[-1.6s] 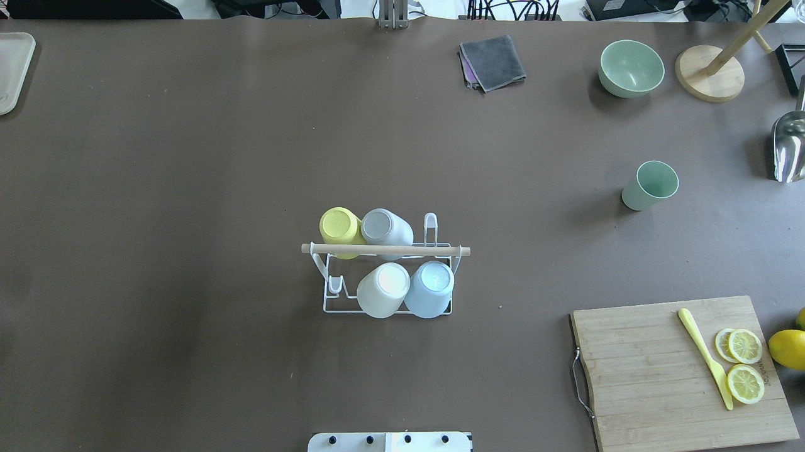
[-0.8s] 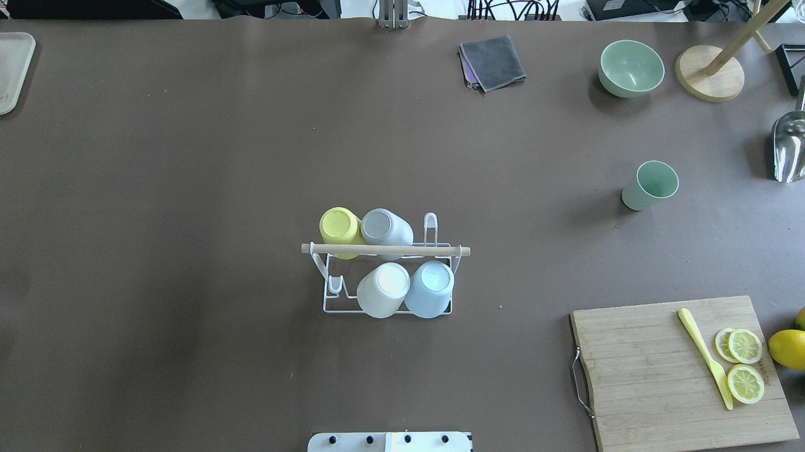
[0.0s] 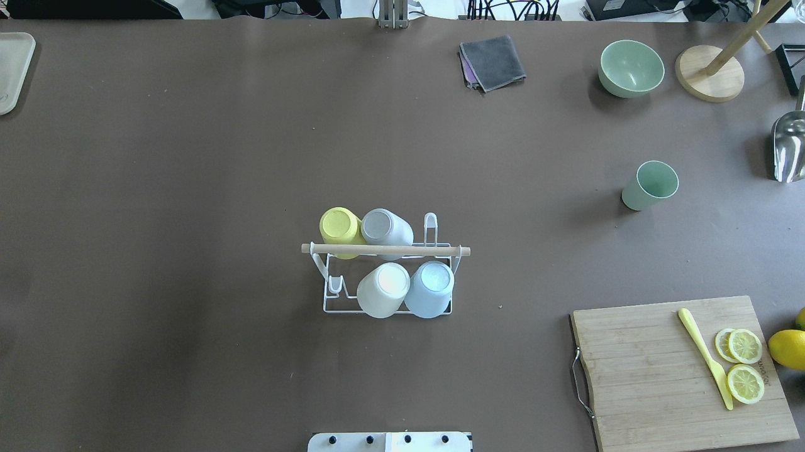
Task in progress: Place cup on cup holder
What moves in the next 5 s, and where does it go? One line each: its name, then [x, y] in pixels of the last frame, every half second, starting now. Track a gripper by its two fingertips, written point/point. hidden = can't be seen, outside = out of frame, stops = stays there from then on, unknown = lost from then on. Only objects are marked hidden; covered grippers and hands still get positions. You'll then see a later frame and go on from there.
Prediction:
robot's right gripper: outside outside outside outside outside [793, 168]/outside [742, 171]/[796, 164] [711, 168]/[764, 151] [689, 140]/[738, 117] [675, 133]/[723, 111] [659, 140]/[702, 116]

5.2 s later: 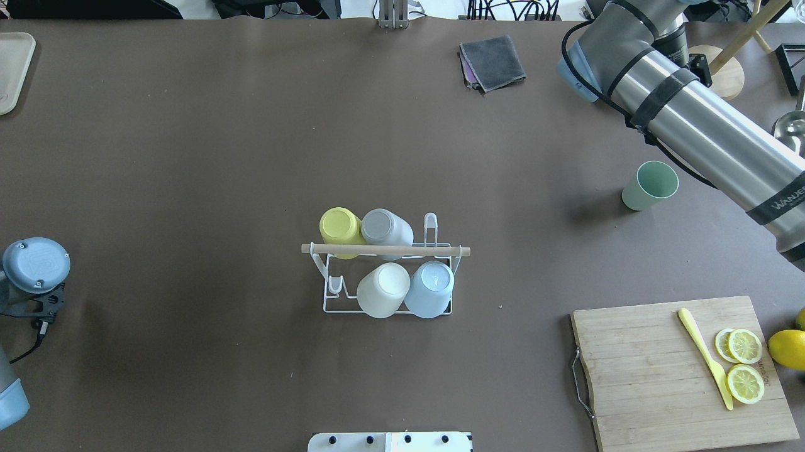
robot's right gripper: [653, 146]/[694, 121] [641, 167]/[676, 140] [640, 175]/[670, 145] [641, 180]/[669, 150] [637, 183]/[665, 153] [636, 187]/[663, 157] [633, 196]/[658, 166] [635, 202]/[658, 171] [637, 205]/[660, 174] [641, 205]/[659, 179] [643, 197]/[659, 174]

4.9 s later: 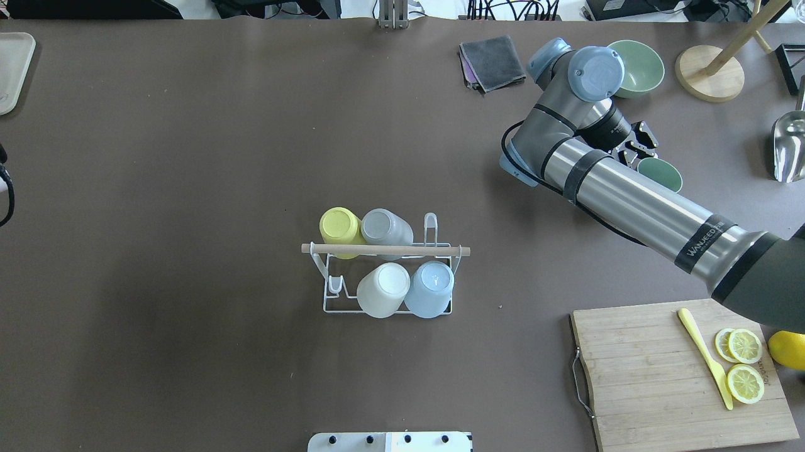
mint green cup: [654, 182] [657, 156] hidden hidden [590, 92] [553, 83] [526, 91] [499, 100] [469, 114] [445, 131] [434, 152]
pale pink cup: hidden [1, 152] [11, 145] [22, 121] [57, 125] [127, 168] [202, 211] [277, 254] [322, 270] [339, 268] [340, 270]
robot's left gripper: outside outside [4, 138]/[28, 167] [19, 113]/[44, 145] [57, 100]/[80, 136] [154, 162]/[164, 206] [239, 213]/[245, 263] [308, 239]/[313, 291] [339, 250]/[346, 298] [351, 246]/[359, 292] [351, 248]/[359, 292]
robot's right gripper: [643, 199]/[659, 176] [645, 178]/[661, 152] [632, 146]/[649, 121] [618, 130]/[635, 107] [585, 104]/[603, 80] [539, 92]/[558, 68] [526, 85]/[546, 62] [501, 101]/[519, 79] [452, 129]/[471, 106] [430, 147]/[450, 121] [419, 168]/[439, 138]

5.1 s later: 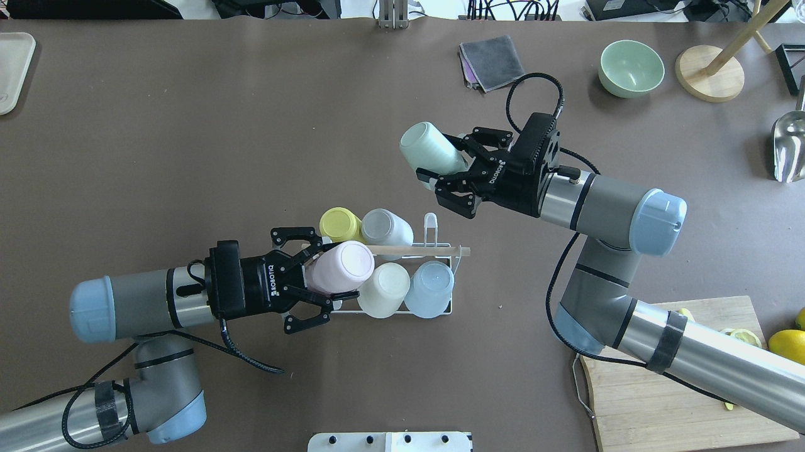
mint green cup: [433, 154] [420, 175] [416, 190] [426, 197] [435, 204] [443, 215] [443, 231] stops
pale pink cup: [340, 270] [340, 272] [341, 275] [339, 276] [337, 276] [344, 283] stops
robot's left gripper: [351, 249]/[359, 292] [353, 251]/[360, 295] [353, 254]/[360, 298] [352, 256]/[359, 299] [351, 255]/[358, 300] [344, 249]/[353, 309] [342, 250]/[351, 309] [330, 246]/[340, 308] [277, 214]/[292, 272] [203, 206]/[222, 254] [85, 225]/[116, 263]
robot's right gripper: [418, 171]/[438, 140] [405, 193]/[425, 161] [403, 207]/[422, 174] [414, 217]/[432, 184] [422, 222]/[440, 189] [434, 230]/[456, 189] [441, 231]/[464, 186] [488, 220]/[505, 175] [577, 197]/[590, 160] [673, 178]/[700, 161] [778, 150]/outside

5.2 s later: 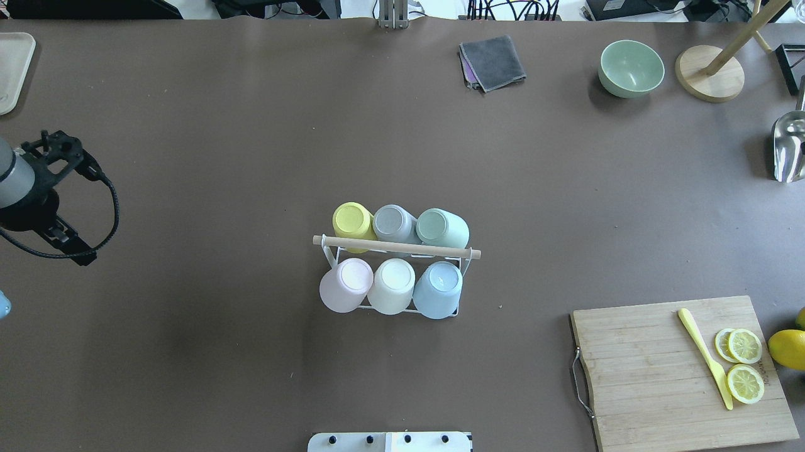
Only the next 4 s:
robot's left gripper: [55, 228]/[89, 260] outside outside outside outside outside outside outside outside

